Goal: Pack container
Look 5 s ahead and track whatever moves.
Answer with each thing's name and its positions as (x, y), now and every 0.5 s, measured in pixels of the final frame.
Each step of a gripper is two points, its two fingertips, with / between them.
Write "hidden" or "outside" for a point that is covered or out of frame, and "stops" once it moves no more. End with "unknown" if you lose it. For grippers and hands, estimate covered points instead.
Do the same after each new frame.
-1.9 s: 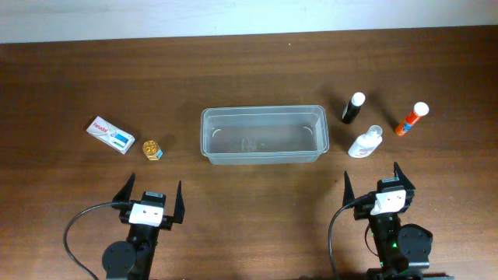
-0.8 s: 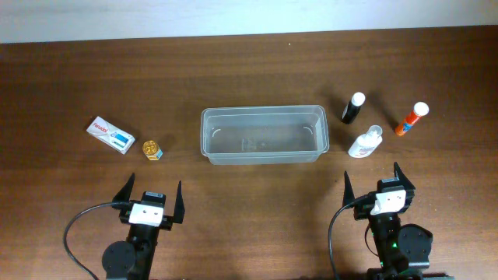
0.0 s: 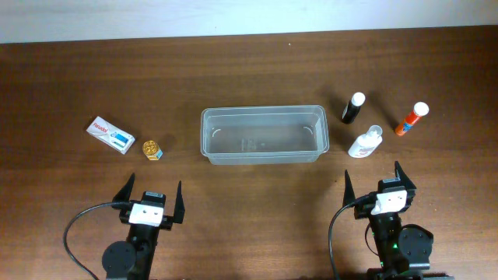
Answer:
robot's right gripper: (348, 171)/(390, 165) (359, 160)/(407, 154) (370, 121)/(419, 118) (354, 141)/(396, 142) (360, 132)/(393, 144) (373, 120)/(399, 139) (360, 128)/(384, 145) (364, 135)/(375, 142) (362, 139)/(378, 147) (364, 140)/(373, 145) (361, 143)/(369, 146)

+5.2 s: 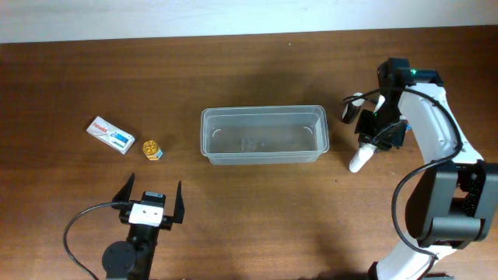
white bottle with clear cap: (365, 154) (365, 131) (333, 120) (313, 121) (304, 121) (306, 128) (305, 128) (308, 129) (312, 128) stops
robot's right gripper: (361, 147)/(370, 150) (359, 122)/(369, 123) (324, 105)/(335, 104) (307, 111)/(316, 109) (299, 109)/(309, 107) (300, 117)/(309, 115) (299, 117)/(308, 115) (304, 117)/(313, 116) (306, 117)/(315, 115) (303, 118)/(320, 115) (302, 99)/(329, 95)

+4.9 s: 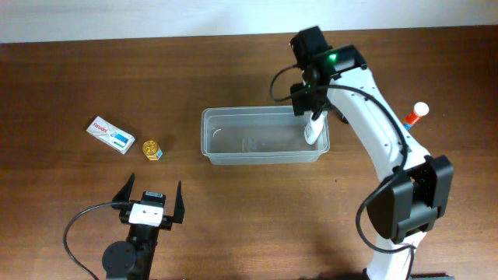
dark bottle with white cap: (352, 108) (352, 108) (352, 108) (352, 108) (352, 108) (352, 108) (353, 110) (353, 109) (349, 94) (345, 79) (300, 86)
robot's right gripper: (302, 106)/(327, 102) (337, 81)/(364, 84) (349, 89)/(375, 94) (343, 98)/(367, 103) (343, 100)/(363, 104) (343, 106)/(361, 109) (347, 107)/(356, 109) (350, 111)/(356, 112) (356, 102)/(363, 103) (340, 75)/(347, 76) (292, 83)/(299, 83)

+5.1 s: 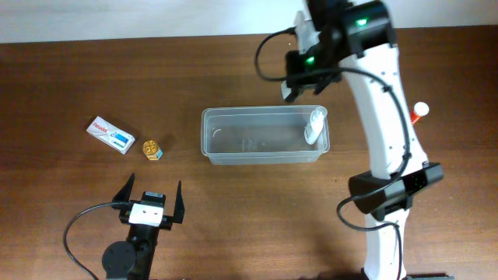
dark bottle with white cap: (293, 87) (292, 114) (293, 124) (295, 125) (297, 126) (299, 127) (298, 126) (298, 128) stops
robot's right gripper: (287, 86)/(295, 85) (285, 115)/(293, 114) (285, 121)/(292, 120) (287, 123)/(294, 122) (291, 120)/(298, 120) (291, 124)/(298, 123) (291, 123)/(297, 122) (292, 127)/(298, 127) (290, 127)/(300, 126) (289, 127)/(300, 126) (290, 123)/(302, 122)

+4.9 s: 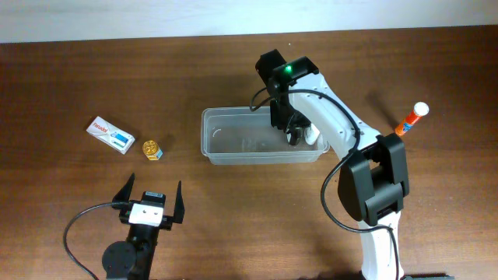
robot's right gripper: (290, 125)/(302, 124) (294, 123)/(306, 122) (292, 108)/(306, 106) (308, 83)/(328, 81) (395, 73)/(419, 81) (423, 91)/(451, 103) (411, 102)/(435, 113) (408, 104)/(428, 114) (407, 110)/(422, 117) (405, 112)/(417, 117) (405, 117)/(411, 120)

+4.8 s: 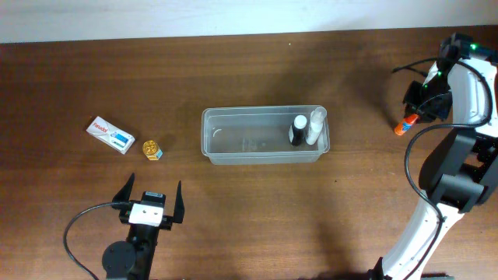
orange tube with white cap: (411, 119) (406, 117) (395, 97) (366, 72) (322, 83) (296, 112) (305, 126) (308, 132) (306, 137) stops
robot's right gripper: (405, 117)/(412, 121) (402, 118)/(409, 121) (392, 96)/(399, 98) (362, 67)/(369, 69) (306, 75)/(314, 74) (291, 118)/(299, 117) (300, 128)/(308, 127) (301, 135)/(309, 134) (303, 141)/(311, 140) (303, 140)/(314, 139) (301, 140)/(315, 139)

